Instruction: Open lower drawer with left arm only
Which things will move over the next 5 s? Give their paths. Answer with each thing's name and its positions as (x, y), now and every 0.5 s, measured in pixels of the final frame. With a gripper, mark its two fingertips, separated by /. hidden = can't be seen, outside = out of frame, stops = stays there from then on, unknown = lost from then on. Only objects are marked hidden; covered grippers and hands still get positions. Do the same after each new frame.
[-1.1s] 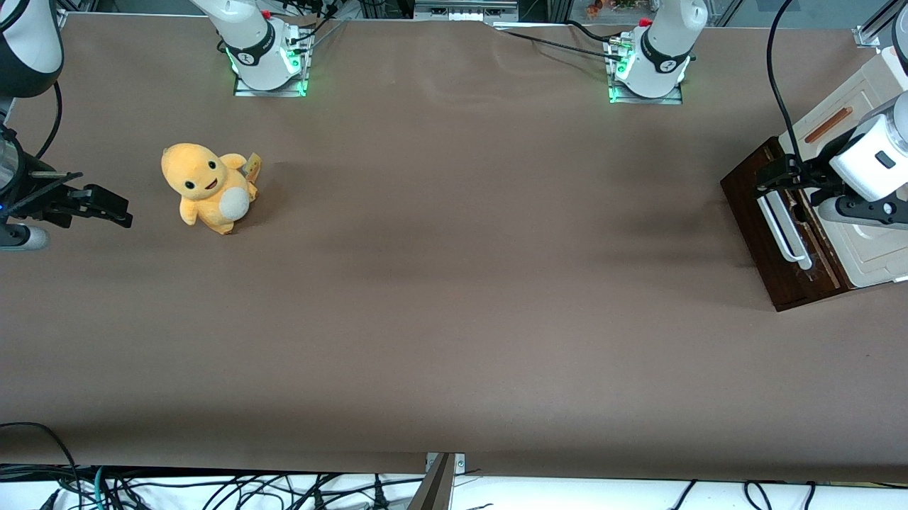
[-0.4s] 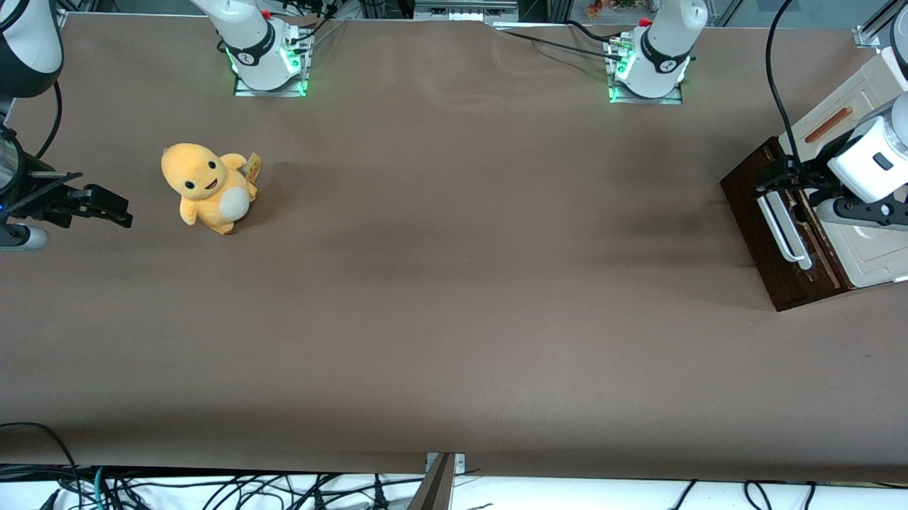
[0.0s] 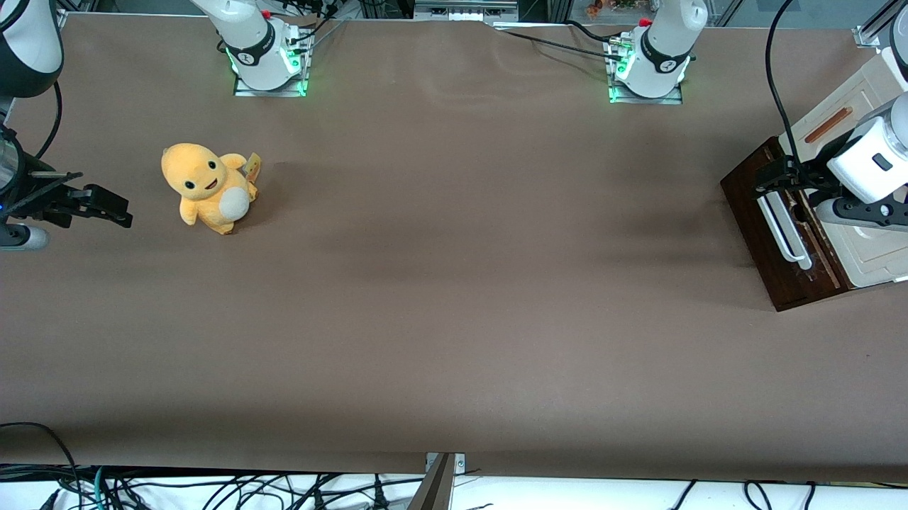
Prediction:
dark wooden drawer with white handle: (814, 225) (814, 225) (814, 225) (814, 225) (814, 225) (814, 225) (814, 225) (814, 225) (814, 225) (811, 226) (792, 227)
gripper: (754, 194)/(808, 200) (754, 194)/(807, 200) (752, 194)/(806, 200) (747, 196)/(800, 201) (708, 226)/(754, 228) (698, 243)/(746, 238) (733, 248)/(776, 237) (756, 248)/(796, 239) (780, 240)/(793, 238) (781, 239)/(790, 238) (756, 246)/(766, 244)

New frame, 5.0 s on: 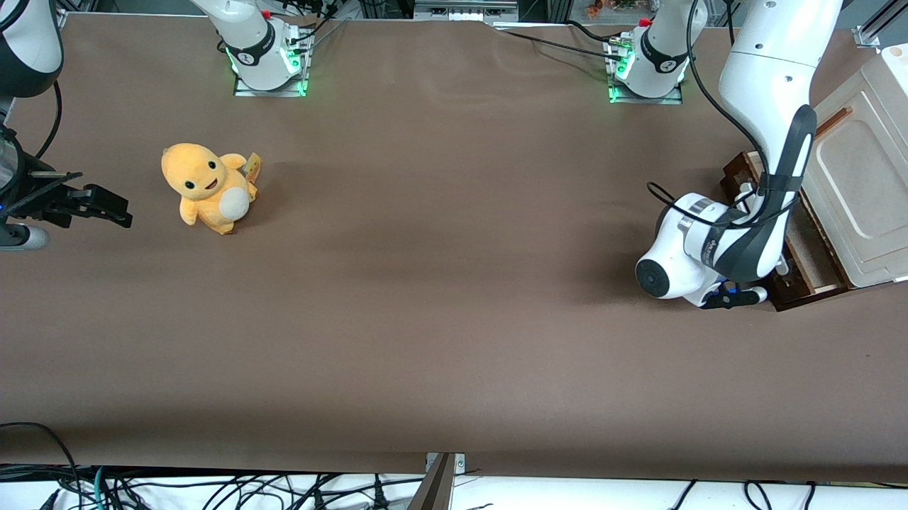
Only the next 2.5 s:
gripper: (758, 245)/(768, 243) (743, 248)/(752, 246) (726, 253)/(759, 246) (690, 267)/(738, 259) (748, 240)/(802, 243) (776, 219)/(834, 230)

